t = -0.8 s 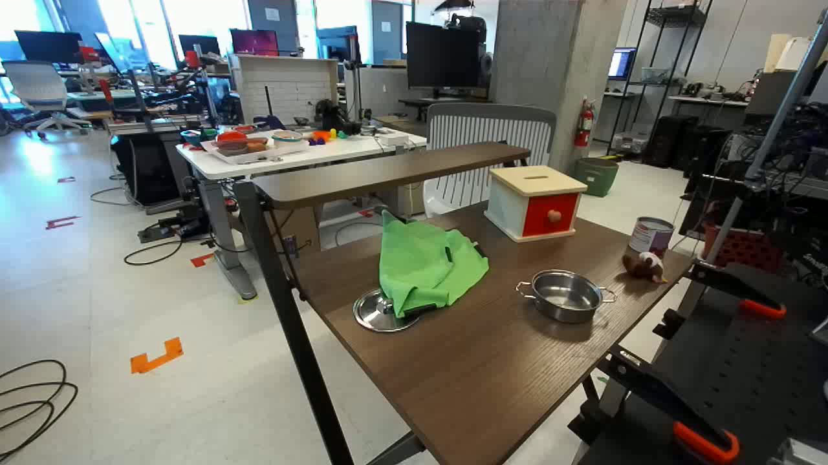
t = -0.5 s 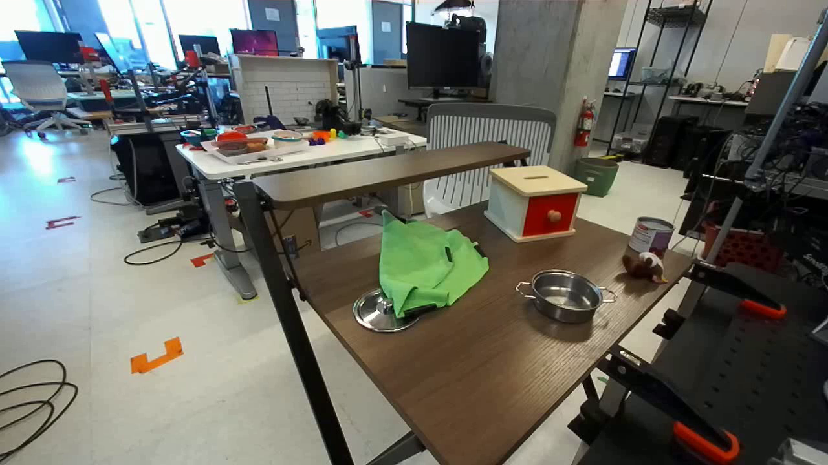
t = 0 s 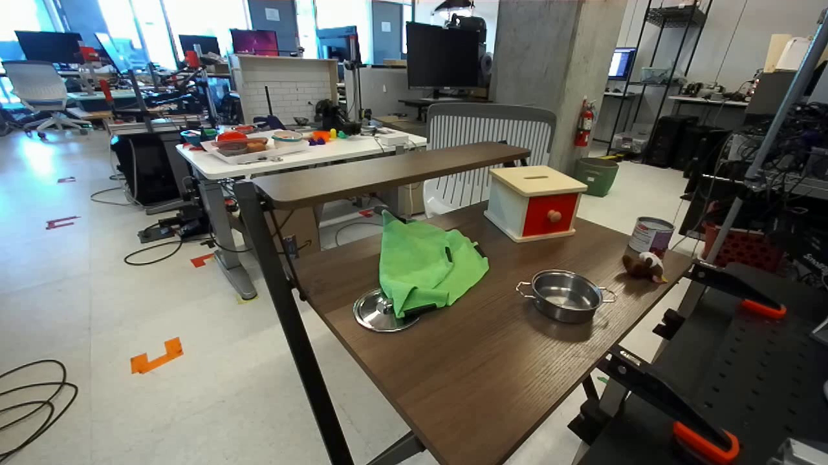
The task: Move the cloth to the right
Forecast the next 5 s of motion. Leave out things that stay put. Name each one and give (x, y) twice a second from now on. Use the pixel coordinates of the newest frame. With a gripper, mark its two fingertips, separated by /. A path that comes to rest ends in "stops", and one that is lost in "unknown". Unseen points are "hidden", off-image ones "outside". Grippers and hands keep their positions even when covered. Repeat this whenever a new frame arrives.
green cloth: (427, 265) (427, 265) (427, 265) (427, 265) (427, 265) (427, 265) (427, 265) (428, 266) (435, 270) (472, 280) (501, 286)
gripper: outside (677, 97)/(624, 102) (605, 149)/(550, 152) (567, 150)/(513, 148) (516, 202)/(462, 202) (469, 225)/(417, 226) (458, 241)/(410, 244) (463, 257)/(417, 263) (469, 262)/(424, 268) (503, 275)/(459, 285) (540, 278)/(496, 291)

